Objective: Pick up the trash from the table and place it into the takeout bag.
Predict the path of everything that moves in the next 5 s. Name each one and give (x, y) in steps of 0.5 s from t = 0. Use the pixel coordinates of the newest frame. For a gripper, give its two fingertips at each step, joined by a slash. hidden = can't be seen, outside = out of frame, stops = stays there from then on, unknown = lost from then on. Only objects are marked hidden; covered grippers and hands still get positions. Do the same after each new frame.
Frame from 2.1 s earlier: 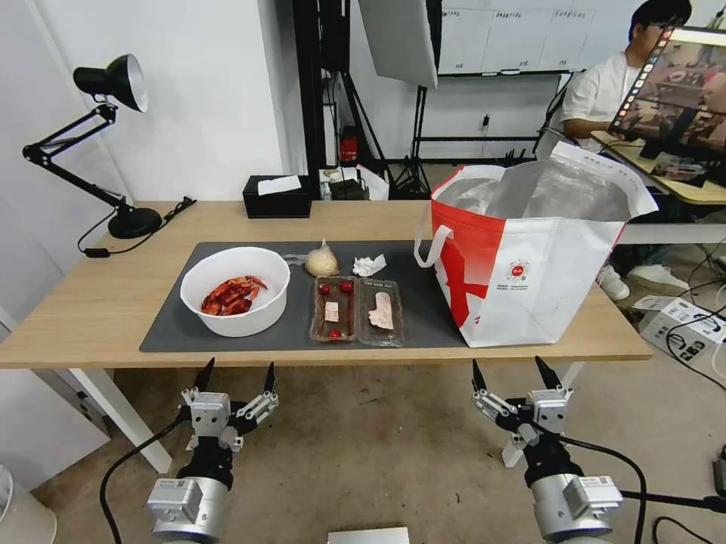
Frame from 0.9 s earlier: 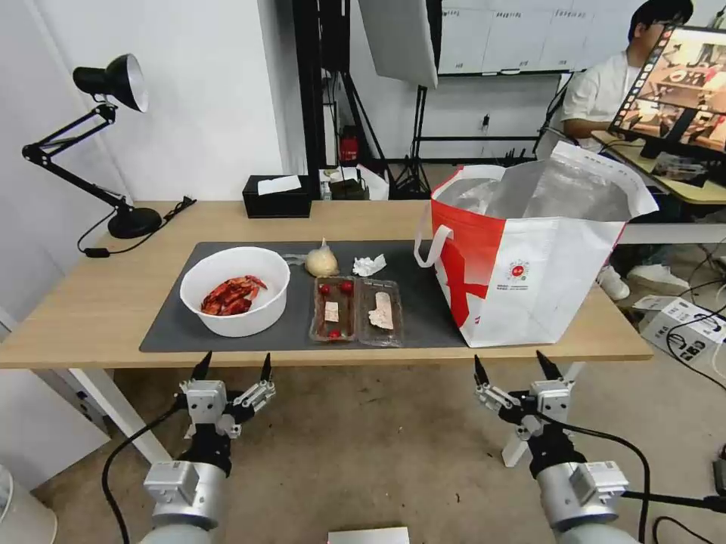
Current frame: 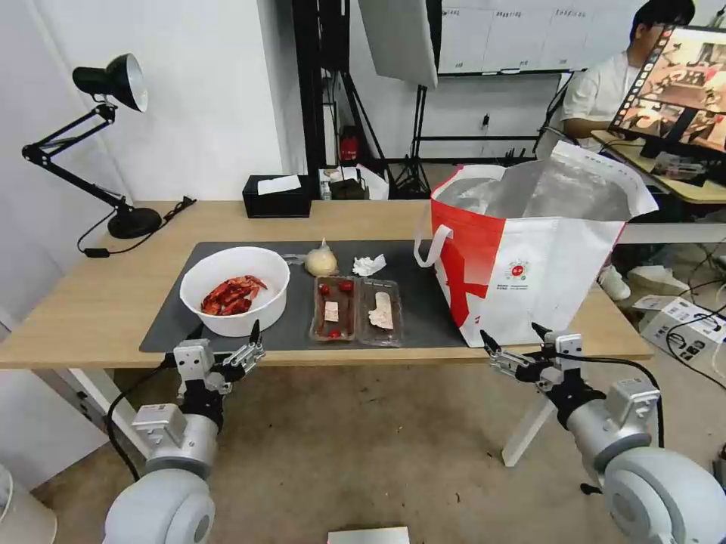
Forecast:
robot's left gripper: (201, 327)/(259, 322) (198, 328)/(256, 323) (200, 331)/(258, 326) (199, 332)/(257, 327) (198, 332)/(256, 328) (196, 332)/(254, 330) (194, 335)/(252, 332) (189, 342)/(247, 338) (185, 350)/(243, 345) (181, 358)/(239, 352) (177, 358)/(236, 352)
robot's right gripper: (535, 327)/(483, 334) (512, 314)/(464, 323) (508, 318)/(460, 327) (504, 323)/(458, 329) (492, 324)/(451, 323) (462, 323)/(461, 287) (431, 344)/(429, 305) (413, 346)/(410, 306) (402, 350)/(394, 312) (391, 348)/(376, 312) (384, 350)/(368, 313)

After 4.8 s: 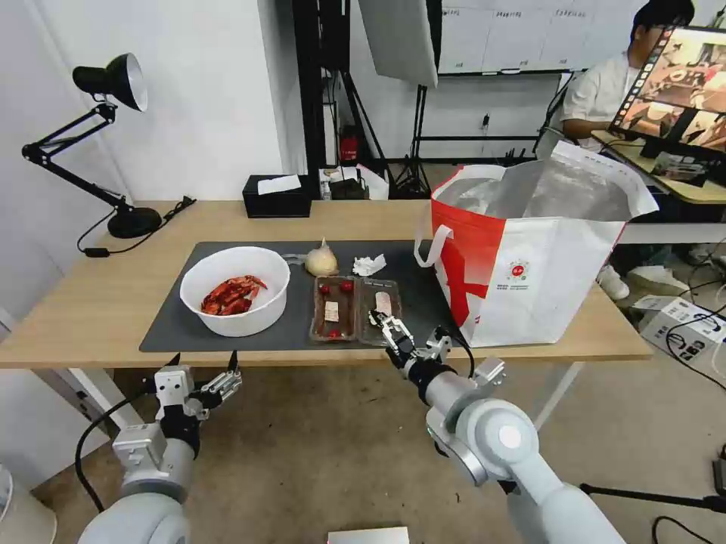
clear plastic clamshell box: (356, 311) (356, 311) (356, 311) (356, 310) (356, 310) (356, 308) (356, 307) (357, 303) (353, 300) (348, 296) (343, 296)
robot's right gripper: (386, 351)/(371, 314) (382, 349)/(366, 312) (381, 350)/(365, 313) (379, 350)/(363, 313) (377, 348)/(362, 311) (377, 343)/(361, 305) (375, 341)/(359, 304) (378, 333)/(356, 302) (379, 319)/(353, 292) (380, 303)/(354, 276) (372, 298)/(345, 271)

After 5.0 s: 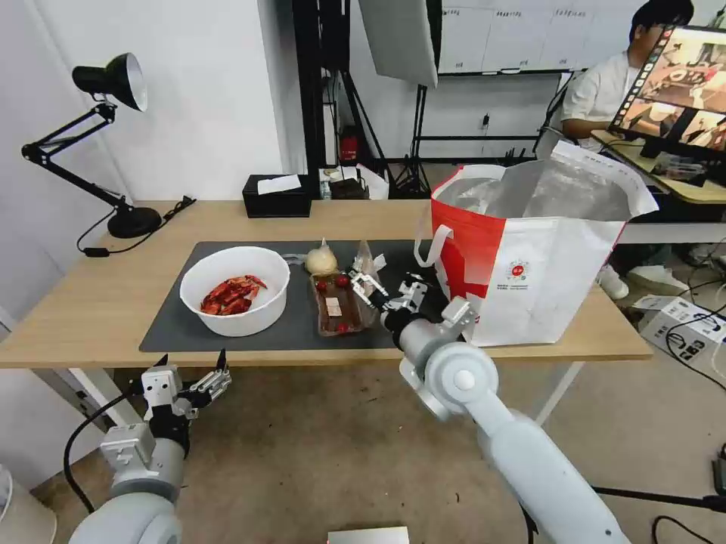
robot's left gripper: (165, 359)/(225, 351) (158, 362)/(219, 354) (156, 361)/(217, 352) (153, 354)/(215, 345) (157, 351)/(219, 342) (160, 351)/(222, 343) (166, 351)/(227, 344) (222, 327)/(271, 321) (264, 321)/(305, 315) (289, 317)/(324, 309) (295, 328)/(327, 314)
robot's right gripper: (374, 297)/(347, 270) (337, 305)/(306, 275) (349, 290)/(315, 273) (333, 238)/(318, 247) (318, 260)/(318, 260) (327, 276)/(327, 276) (330, 278)/(330, 278) (331, 278)/(331, 278) (324, 273)/(323, 273) (322, 259)/(322, 259) (329, 257)/(329, 257)

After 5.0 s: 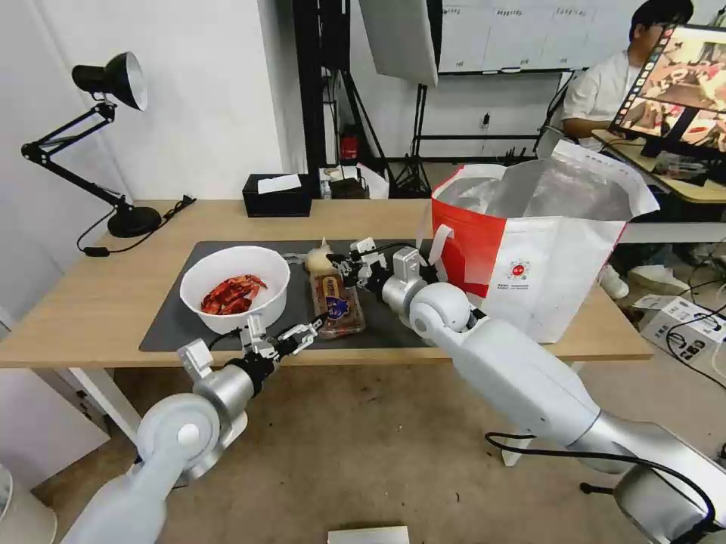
clear plastic clamshell box: (337, 304) (337, 304) (338, 305) (337, 305) (336, 306) (335, 307) (336, 306) (335, 305) (333, 305) (332, 292) (321, 253)
robot's left gripper: (295, 328)/(327, 314) (298, 323)/(327, 304) (297, 321)/(326, 301) (296, 321)/(325, 301) (306, 324)/(335, 304) (312, 324)/(336, 308) (322, 317)/(331, 311) (325, 316)/(325, 316) (322, 313)/(322, 313) (321, 303)/(321, 303) (306, 266)/(307, 265)
robot's right gripper: (329, 257)/(329, 257) (331, 261)/(331, 261) (324, 265)/(324, 265) (329, 276)/(329, 276) (333, 277)/(333, 277) (333, 276)/(333, 276) (335, 276)/(334, 276) (333, 276)/(333, 276) (333, 250)/(329, 252) (383, 261)/(355, 273) (458, 290)/(411, 311)

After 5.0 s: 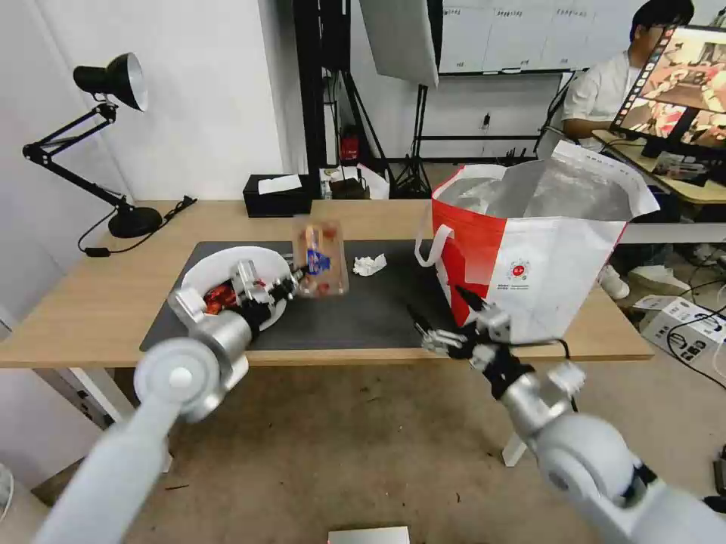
clear plastic clamshell box: (320, 258) (332, 180) (417, 117) (498, 125) hidden hidden hidden hidden hidden hidden hidden
robot's left gripper: (308, 271)/(308, 271) (315, 197)/(315, 197) (409, 130)/(409, 130) (483, 137)/(484, 137) (499, 167)/(499, 167) (492, 165)/(515, 174) (441, 155)/(491, 175) (334, 191)/(381, 218) (249, 247)/(299, 266) (180, 299)/(238, 307) (158, 356)/(218, 354)
robot's right gripper: (453, 286)/(407, 307) (511, 332)/(457, 347) (526, 371)/(468, 383) (515, 384)/(457, 394) (520, 379)/(462, 390) (520, 379)/(463, 389) (527, 374)/(468, 385) (524, 364)/(465, 376) (514, 364)/(456, 376) (510, 362)/(452, 373) (509, 366)/(453, 376)

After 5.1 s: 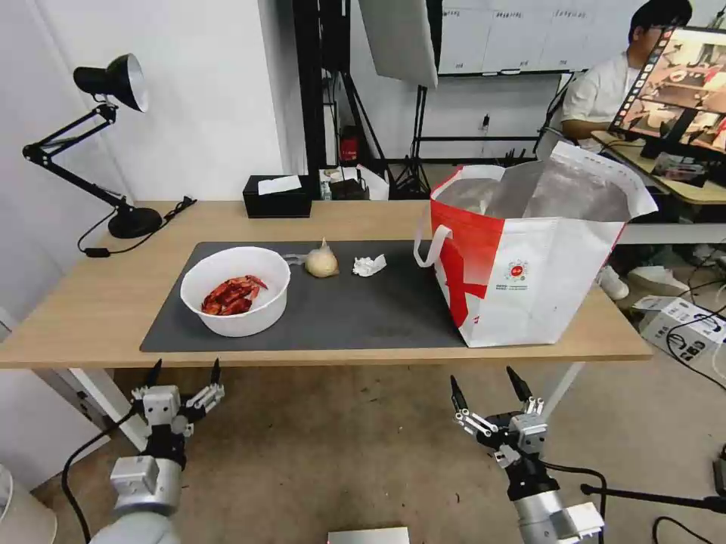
robot's left gripper: (159, 364)/(219, 361) (166, 373)/(225, 371) (169, 372)/(227, 371) (165, 370)/(224, 368) (164, 371)/(223, 369) (162, 373)/(221, 371) (160, 374)/(219, 372) (163, 379)/(221, 377) (165, 379)/(222, 376) (165, 372)/(222, 370) (163, 370)/(221, 367)
robot's right gripper: (508, 370)/(453, 379) (505, 370)/(452, 380) (480, 359)/(427, 376) (434, 323)/(385, 352) (402, 293)/(357, 320) (384, 277)/(337, 289) (385, 267)/(339, 270) (381, 256)/(336, 258) (378, 254)/(336, 258) (379, 249)/(338, 252) (386, 250)/(346, 253)

